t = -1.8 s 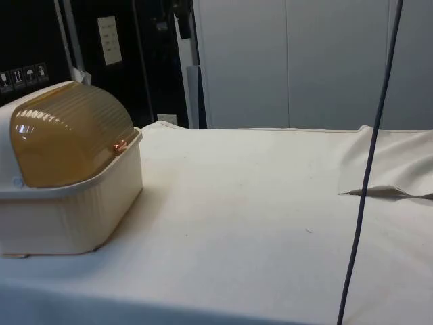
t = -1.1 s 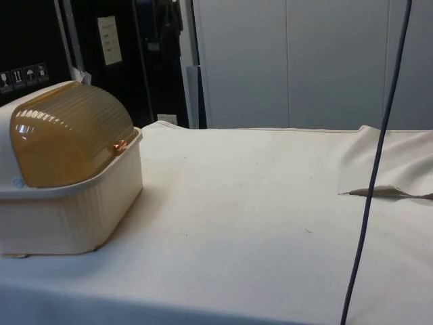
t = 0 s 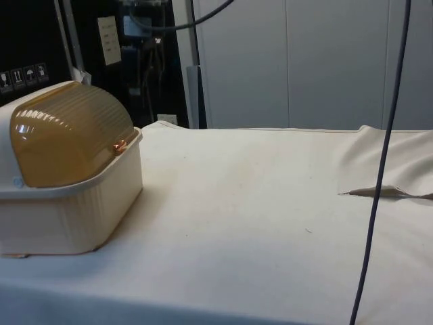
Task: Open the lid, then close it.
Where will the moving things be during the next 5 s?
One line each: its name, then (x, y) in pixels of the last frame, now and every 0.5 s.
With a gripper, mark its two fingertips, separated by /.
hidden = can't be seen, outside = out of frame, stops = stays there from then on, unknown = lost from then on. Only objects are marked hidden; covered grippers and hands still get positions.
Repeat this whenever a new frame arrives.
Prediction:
translucent amber lid: (69, 133) (69, 133) (69, 133) (69, 133) (69, 133) (68, 133) (65, 131) (62, 129) (59, 127) (57, 126) (55, 124)
black two-finger gripper: (135, 108)/(152, 95) (130, 125)/(145, 111) (126, 139)/(142, 125) (128, 147)/(138, 138) (128, 152)/(133, 148) (123, 155)/(127, 151) (119, 149)/(123, 146) (115, 144)/(119, 141) (110, 136)/(114, 134) (103, 128)/(108, 126) (97, 119)/(101, 118)

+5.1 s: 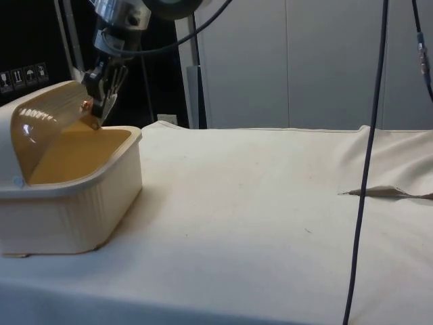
black two-finger gripper: (95, 117)/(100, 116) (83, 110)/(88, 109) (68, 105)/(73, 104) (64, 90)/(69, 89) (62, 64)/(67, 64) (56, 45)/(61, 45) (50, 26)/(55, 26) (43, 26)/(62, 24) (34, 24)/(64, 21) (20, 26)/(52, 24) (14, 32)/(40, 31)

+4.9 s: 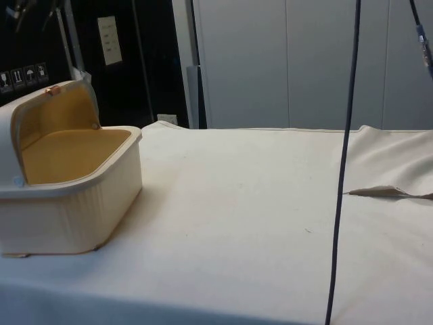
translucent amber lid: (49, 122) (49, 122) (49, 122) (49, 122) (49, 122) (49, 122) (51, 122) (53, 122) (56, 124) (60, 126) (63, 129)
black two-finger gripper: (12, 31)/(43, 30) (23, 38)/(29, 38) (19, 58)/(24, 58) (25, 80)/(30, 80) (33, 86)/(39, 86) (44, 92)/(49, 91) (53, 93)/(58, 92) (64, 95)/(68, 93) (80, 102)/(84, 101) (95, 110)/(99, 108) (108, 116)/(112, 114)

